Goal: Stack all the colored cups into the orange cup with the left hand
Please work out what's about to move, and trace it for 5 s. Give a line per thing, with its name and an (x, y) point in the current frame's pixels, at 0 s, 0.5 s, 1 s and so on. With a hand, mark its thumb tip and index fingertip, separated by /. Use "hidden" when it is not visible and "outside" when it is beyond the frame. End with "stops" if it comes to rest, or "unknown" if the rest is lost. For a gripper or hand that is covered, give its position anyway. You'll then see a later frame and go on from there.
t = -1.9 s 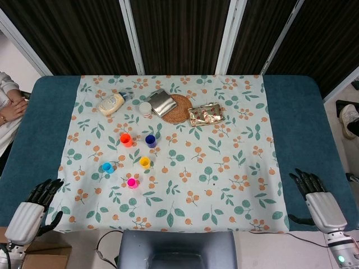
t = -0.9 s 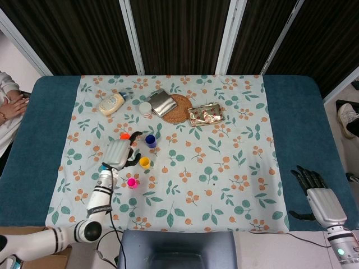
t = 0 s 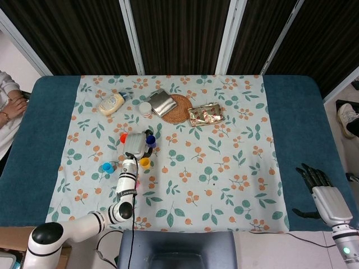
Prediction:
dark blue cup: (151, 141) (152, 140) (143, 136) (126, 133) (123, 137) (126, 139) stops
yellow cup: (145, 163) (145, 163) (145, 163) (145, 163) (145, 163) (145, 163) (145, 163) (145, 163) (145, 159) (130, 134) (125, 137)
left robot hand: (151, 147)/(152, 134) (153, 145)/(153, 134) (144, 141)/(144, 130) (127, 138)/(127, 127) (126, 143)/(125, 126) (141, 155)/(142, 128) (145, 171)/(149, 149) (144, 169)/(146, 157) (144, 164)/(146, 153) (129, 139)/(129, 128) (124, 142)/(125, 130)

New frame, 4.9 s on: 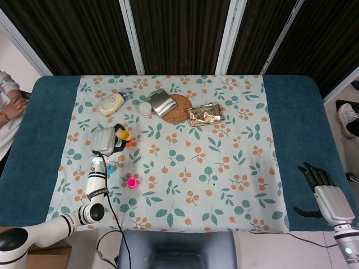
light blue cup: (108, 168) (108, 168) (108, 168) (108, 168) (108, 168) (109, 164) (115, 144) (120, 134) (124, 137) stops
left robot hand: (125, 141)/(125, 130) (124, 143)/(125, 129) (115, 166)/(117, 145) (108, 175)/(111, 157) (107, 174)/(109, 162) (109, 169)/(110, 158) (115, 149)/(115, 138) (121, 139)/(120, 128) (124, 142)/(121, 122) (127, 164)/(125, 137) (128, 189)/(130, 162)
right robot hand: (293, 208)/(298, 166) (293, 208)/(297, 166) (291, 211)/(294, 169) (291, 211)/(293, 170) (291, 211)/(294, 170) (291, 211)/(293, 170) (291, 211)/(293, 169) (291, 210)/(294, 168) (292, 209)/(295, 168) (290, 211)/(292, 170) (288, 214)/(289, 173)

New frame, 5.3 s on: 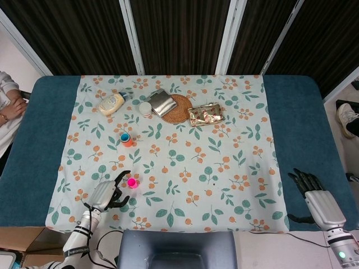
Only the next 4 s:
pink cup: (132, 183) (132, 183) (131, 181) (128, 162) (125, 137) (125, 135) (125, 137) stops
left robot hand: (129, 196)/(130, 171) (133, 191)/(135, 176) (133, 186)/(135, 177) (130, 166)/(131, 157) (127, 141)/(127, 132) (128, 138)/(127, 130) (126, 143)/(125, 131) (122, 153)/(119, 126) (71, 213)/(73, 183)

